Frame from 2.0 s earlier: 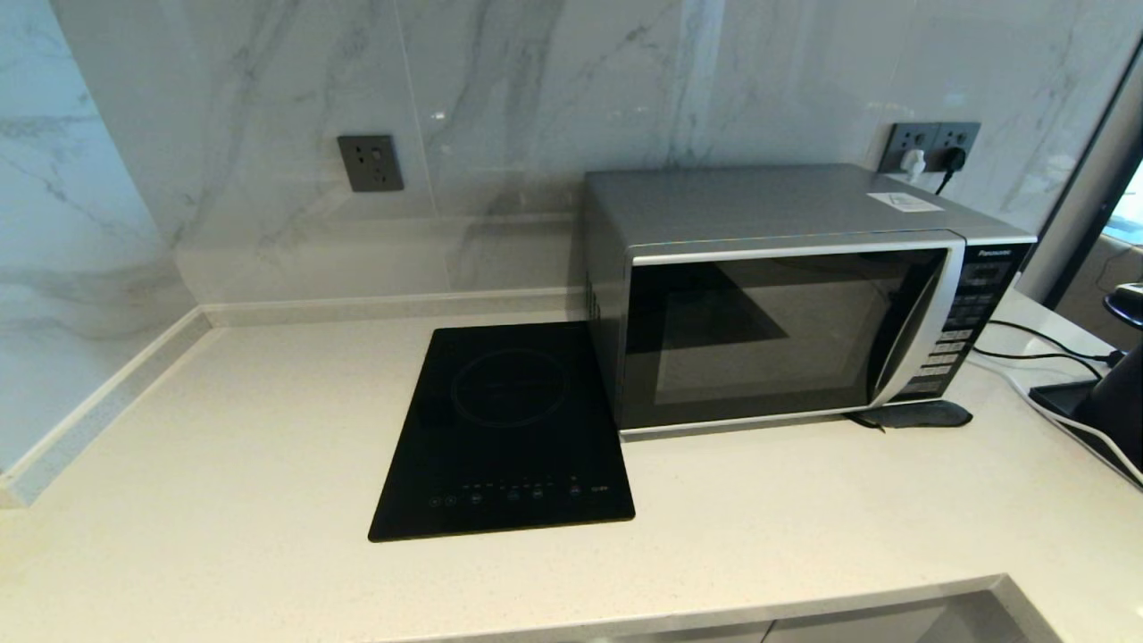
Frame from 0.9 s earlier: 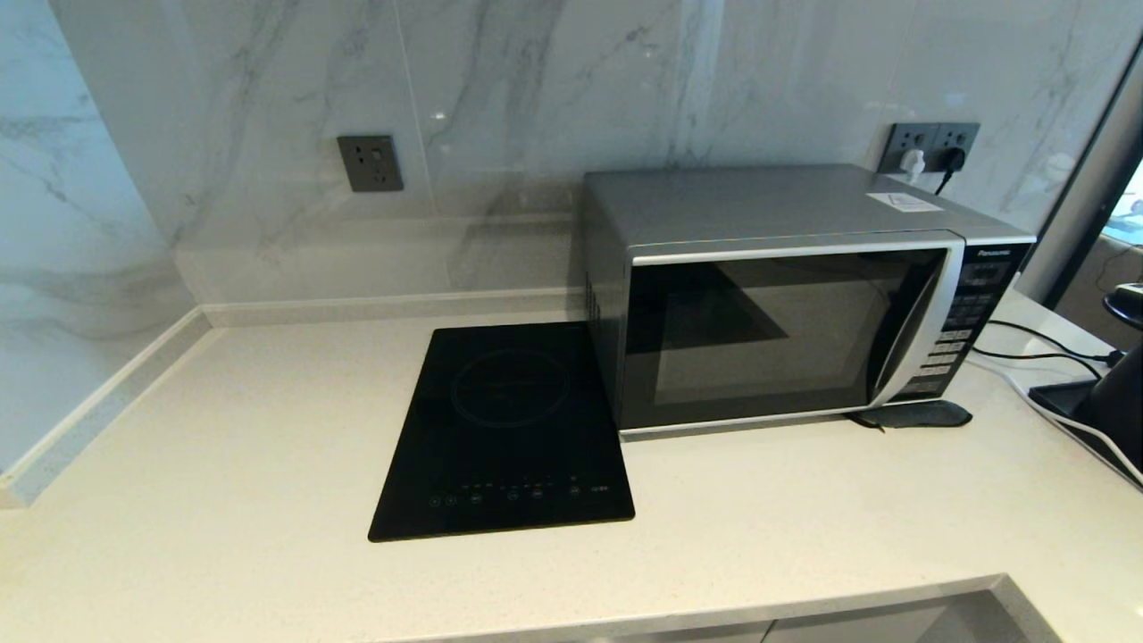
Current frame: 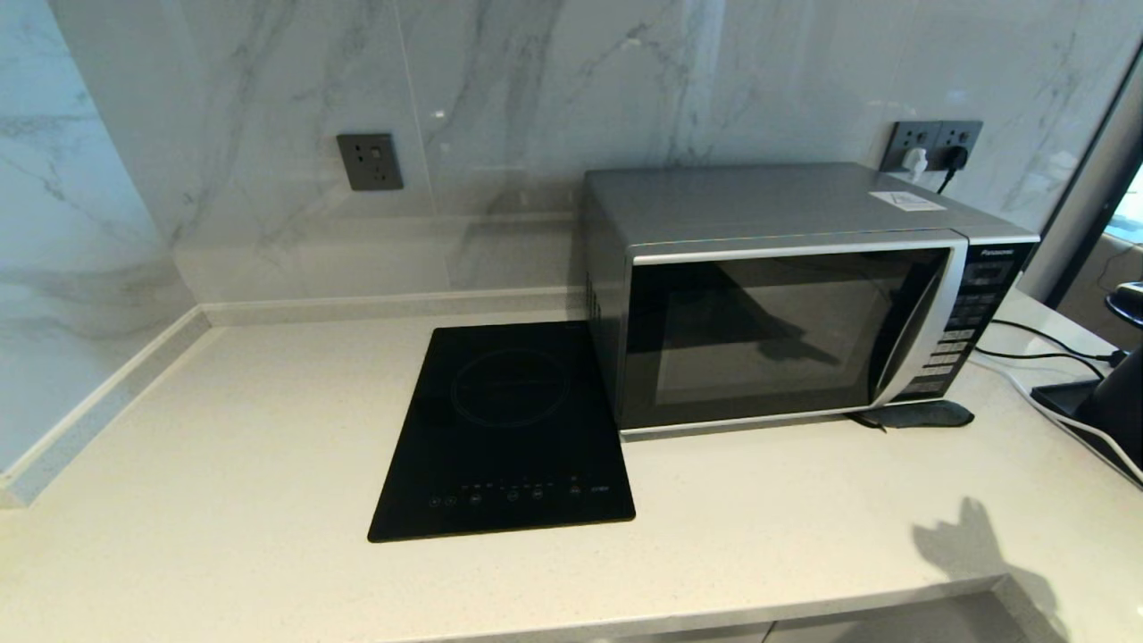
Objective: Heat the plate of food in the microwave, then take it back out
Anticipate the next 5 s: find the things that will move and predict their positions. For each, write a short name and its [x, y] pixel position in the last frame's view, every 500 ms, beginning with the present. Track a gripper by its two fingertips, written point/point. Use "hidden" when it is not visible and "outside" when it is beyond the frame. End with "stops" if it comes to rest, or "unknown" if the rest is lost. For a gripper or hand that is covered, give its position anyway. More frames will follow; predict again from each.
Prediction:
robot's right gripper: outside outside [1058, 338]/outside [1006, 357]/[1118, 395] [984, 358]/[1104, 391] [961, 355]/[1078, 386] [923, 356]/[1029, 384] [899, 359]/[998, 386] [898, 348]/[992, 373] [911, 338]/[1002, 362] [913, 335]/[1004, 359]

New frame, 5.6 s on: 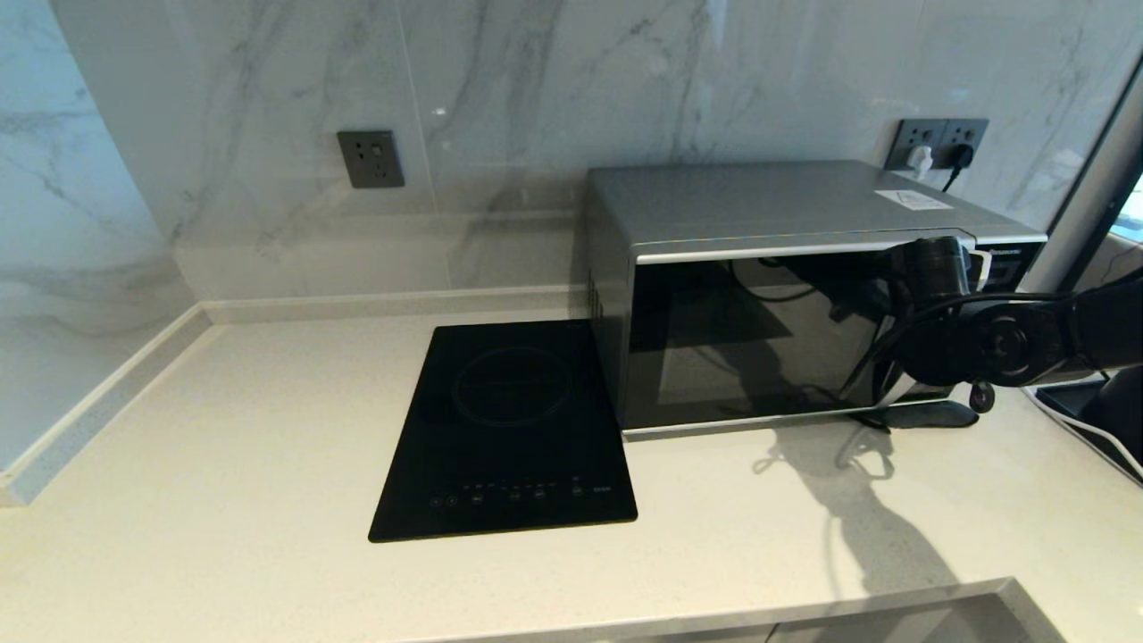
microwave door: [773, 332] [784, 335] [792, 341] [794, 343] [794, 342] [793, 341] [793, 341] [793, 341] [793, 341] [793, 341] [800, 349]
robot's right gripper: [939, 344]/[962, 350] [946, 351]/[962, 355] [945, 371]/[962, 375] [938, 378]/[966, 386] [914, 366]/[990, 385] [962, 272]/[1045, 290] [1096, 76]/[1100, 77] [974, 128]/[977, 129] [956, 180]/[958, 181] [941, 218]/[943, 219] [931, 251]/[933, 251]

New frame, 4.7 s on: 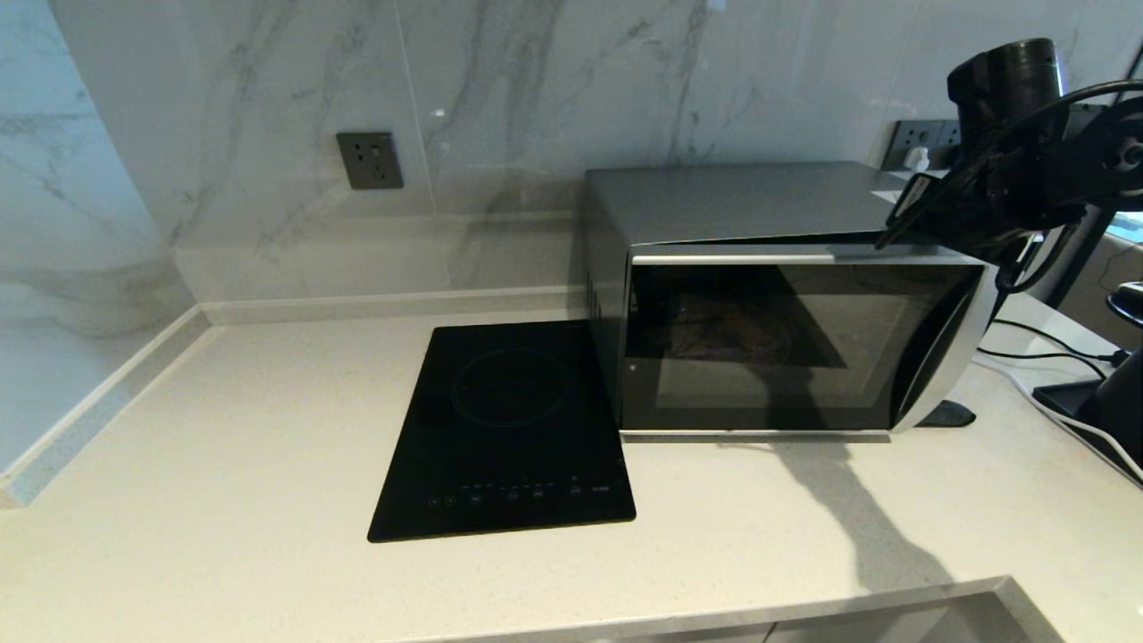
microwave door: [793, 341] [803, 353] [829, 416] [810, 485] [729, 509] [700, 507] [673, 505] stops
robot's right gripper: [934, 232]/[936, 233] [939, 261]/[941, 261] [988, 310]/[991, 311] [1034, 344]/[1036, 345] [849, 417]/[852, 418] [759, 466]/[762, 467] [752, 475]/[754, 476] [767, 475]/[770, 475] [904, 418]/[907, 419] [947, 407]/[949, 408] [874, 365]/[876, 367]

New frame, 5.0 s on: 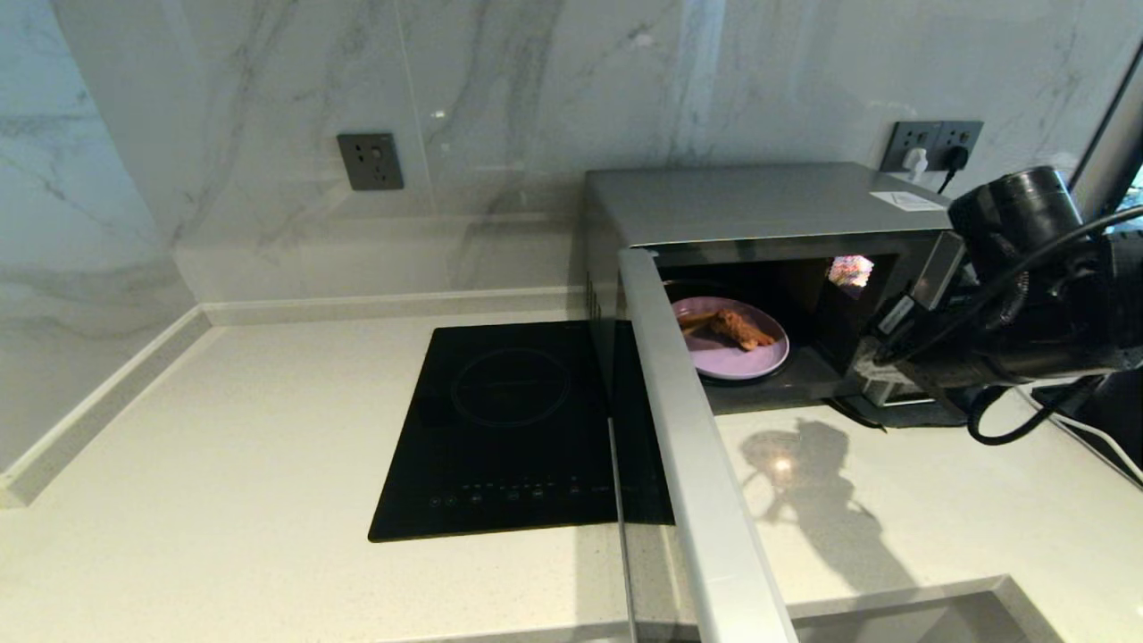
robot's right gripper: [874, 365]/[876, 367] [846, 341]/[872, 365] [809, 334]/[851, 378] [774, 355]/[825, 402] [752, 354]/[800, 400] [750, 364]/[798, 410] [751, 374]/[802, 420] [759, 379]/[813, 427] [760, 365]/[813, 413] [765, 334]/[813, 388] [768, 337]/[814, 394]

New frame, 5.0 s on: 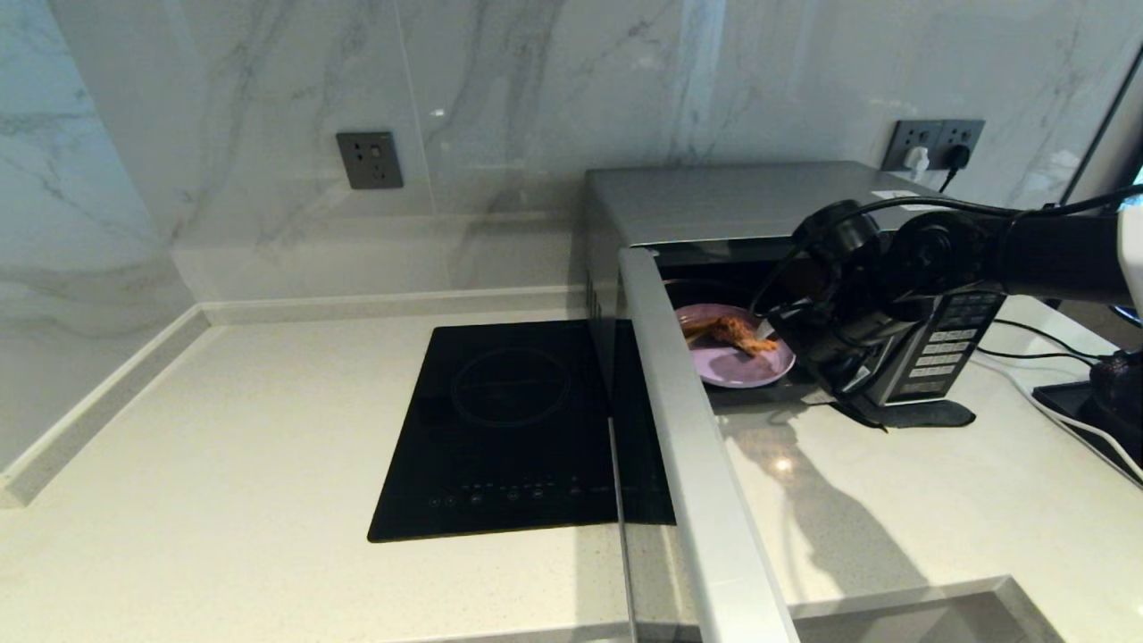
purple plate of food: [729, 347] [729, 347] [729, 348] [729, 348] [730, 351] [734, 354] [752, 354] [770, 354] [844, 384] [933, 423] [1022, 461]
robot's right gripper: [768, 337]/[814, 394] [762, 355]/[811, 409] [760, 369]/[799, 411] [770, 392]/[771, 394] [771, 391]/[772, 392] [781, 385]/[782, 387] [802, 384]/[803, 385] [833, 387]/[834, 389] [908, 412]/[909, 414] [1014, 460]/[1016, 462] [1118, 522]/[1120, 524]

